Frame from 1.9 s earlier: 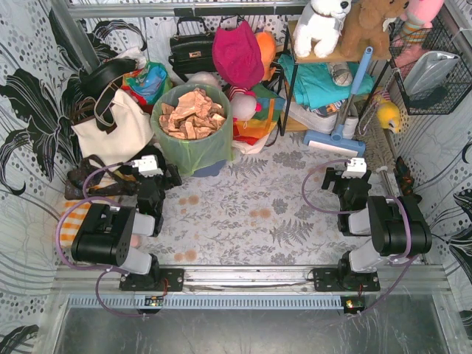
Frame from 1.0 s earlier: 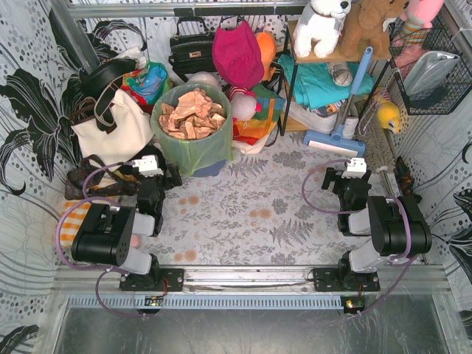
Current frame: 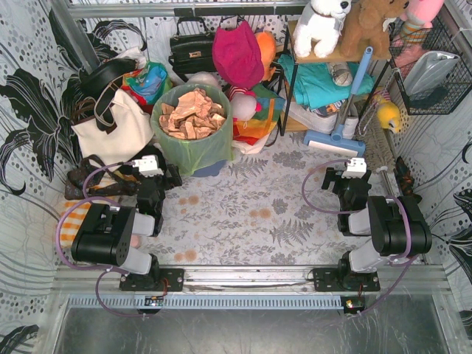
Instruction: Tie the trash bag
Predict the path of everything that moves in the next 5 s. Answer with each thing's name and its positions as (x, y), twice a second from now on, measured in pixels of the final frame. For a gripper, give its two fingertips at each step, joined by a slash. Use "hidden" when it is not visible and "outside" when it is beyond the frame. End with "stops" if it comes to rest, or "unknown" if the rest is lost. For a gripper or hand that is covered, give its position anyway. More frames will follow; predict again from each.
green trash bag with crumpled paper: (193, 129) (193, 129) (193, 129) (193, 129) (193, 129) (193, 129) (193, 129) (193, 129) (194, 129) (196, 131) (214, 147)
blue trash bin: (195, 131) (195, 131) (195, 131) (195, 131) (195, 131) (195, 131) (195, 131) (195, 131) (195, 131) (197, 134) (215, 151)
robot's left gripper: (151, 168)/(174, 165) (146, 160)/(170, 154) (138, 151)/(161, 139) (131, 139)/(154, 124) (140, 134)/(154, 120) (143, 130)/(152, 120) (145, 129)/(150, 123) (147, 127)/(151, 121) (150, 126)/(154, 122) (155, 124)/(155, 124) (176, 144)/(176, 144)
robot's right gripper: (328, 171)/(353, 172) (331, 158)/(356, 160) (326, 133)/(351, 135) (312, 121)/(332, 128) (261, 92)/(278, 96) (221, 91)/(232, 93) (224, 98)/(230, 99) (224, 99)/(228, 99) (224, 100)/(228, 100) (225, 100)/(226, 100) (247, 126)/(248, 126)

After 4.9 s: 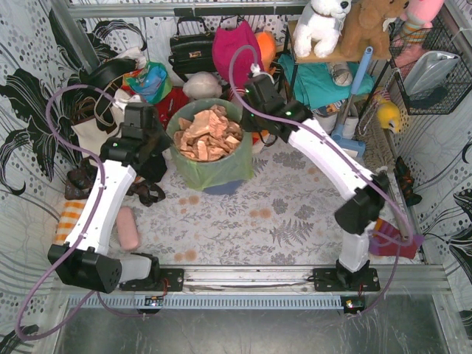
green trash bag with crumpled paper: (210, 144) (240, 168) (254, 183) (248, 185) (247, 184) (247, 184) (250, 184) stops
blue trash bin: (211, 148) (240, 171) (254, 187) (249, 188) (248, 188) (248, 188) (251, 187) stops
robot's left gripper: (171, 140)/(171, 140) (209, 163)/(209, 163) (211, 177)/(213, 176) (200, 174)/(210, 171) (182, 190)/(188, 187) (198, 220)/(207, 213) (207, 226)/(218, 216) (213, 226)/(222, 218) (215, 225)/(219, 223) (211, 216)/(211, 216) (210, 207)/(210, 207)
robot's right gripper: (241, 123)/(242, 123) (287, 163)/(288, 163) (292, 175)/(292, 175) (287, 162)/(303, 165) (308, 159)/(326, 163) (323, 185)/(340, 190) (316, 187)/(332, 192) (312, 189)/(327, 193) (307, 200)/(321, 204) (291, 204)/(300, 209) (283, 212)/(288, 215)

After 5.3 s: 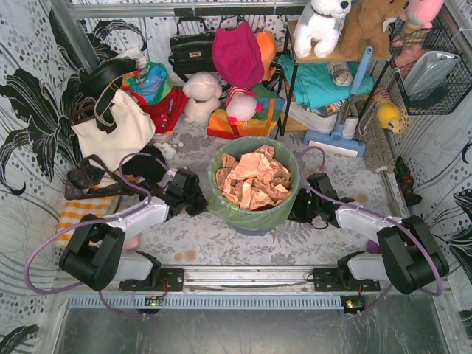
green trash bag with crumpled paper: (253, 182) (252, 182) (251, 181) (251, 177) (247, 174) (245, 172) (248, 169) (252, 163) (254, 162) stops
blue trash bin: (254, 187) (254, 187) (254, 187) (253, 186) (249, 183) (246, 180) stops
robot's left gripper: (210, 208)/(210, 208) (206, 201)/(206, 201) (200, 181)/(200, 181) (198, 161)/(198, 161) (225, 149)/(225, 149) (237, 149)/(237, 149) (241, 128)/(241, 128) (255, 107)/(255, 107) (283, 108)/(283, 108) (262, 121)/(262, 121) (239, 144)/(239, 144)
robot's right gripper: (283, 215)/(285, 216) (294, 206)/(294, 206) (304, 185)/(304, 185) (303, 168)/(303, 168) (277, 151)/(277, 151) (263, 155)/(263, 155) (272, 151)/(272, 151) (276, 150)/(276, 150) (278, 154)/(278, 154) (292, 155)/(292, 155) (292, 145)/(292, 145)

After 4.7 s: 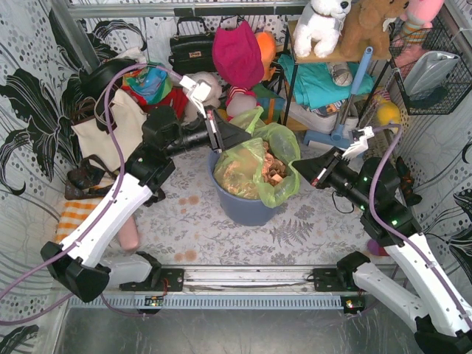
green trash bag with crumpled paper: (257, 160) (258, 162) (261, 162) (263, 164) (261, 161) (257, 155) (254, 150) stops
robot's left gripper: (250, 134)/(250, 134) (233, 155)/(233, 155) (229, 173)/(229, 173) (227, 193)/(227, 193) (228, 174)/(228, 174) (217, 124)/(217, 124) (229, 92)/(229, 92) (217, 134)/(217, 134) (217, 126)/(224, 135) (226, 120)/(228, 124) (231, 86)/(231, 86)
robot's right gripper: (293, 162)/(293, 162) (284, 128)/(284, 128) (285, 113)/(285, 113) (302, 162)/(302, 162) (306, 136)/(306, 136) (298, 108)/(298, 108) (280, 82)/(280, 82) (288, 103)/(288, 103) (280, 121)/(286, 118) (271, 114)/(272, 114) (275, 78)/(275, 78)

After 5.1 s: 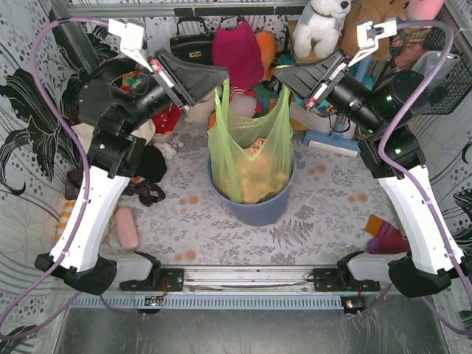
green trash bag with crumpled paper: (251, 151) (264, 158) (265, 160) (265, 160) (265, 159) (259, 155) (243, 144) (234, 131) (248, 142) (256, 148) (257, 148)
blue trash bin: (252, 177) (263, 186) (264, 187) (264, 187) (264, 187) (258, 182) (241, 170) (234, 162) (251, 172) (258, 175) (258, 175)
robot's left gripper: (224, 70)/(224, 70) (211, 81)/(212, 81) (224, 102)/(229, 105) (207, 108)/(219, 113) (227, 105)/(234, 109) (241, 67)/(243, 72) (207, 53)/(209, 61) (215, 61)/(220, 64) (205, 58)/(209, 62) (222, 70)/(224, 75) (237, 80)/(238, 86)
robot's right gripper: (278, 69)/(278, 69) (288, 93)/(288, 93) (293, 96)/(293, 96) (295, 98)/(295, 98) (295, 101)/(295, 101) (282, 89)/(282, 89) (277, 60)/(277, 60) (260, 67)/(261, 66) (272, 60)/(272, 60) (271, 84)/(275, 83) (273, 85)/(276, 83)

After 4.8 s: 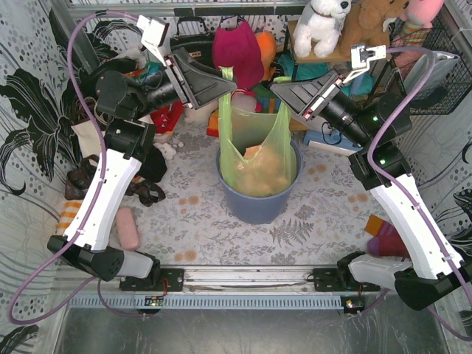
green trash bag with crumpled paper: (257, 148) (257, 148) (252, 149) (249, 139) (253, 145) stops
robot's left gripper: (233, 76)/(234, 82) (244, 64)/(245, 67) (223, 68)/(223, 68) (227, 45)/(227, 45) (220, 62)/(225, 64) (202, 73)/(209, 84) (203, 95)/(211, 103) (270, 122)/(280, 133) (273, 121)/(287, 127) (270, 114)/(285, 119) (268, 101)/(285, 110)
robot's right gripper: (274, 84)/(277, 83) (264, 72)/(265, 72) (279, 76)/(279, 76) (275, 57)/(275, 57) (273, 79)/(275, 79) (289, 75)/(296, 74) (289, 78)/(298, 77) (290, 81)/(297, 80) (290, 75)/(293, 75) (289, 72)/(289, 72) (295, 72)/(295, 72)

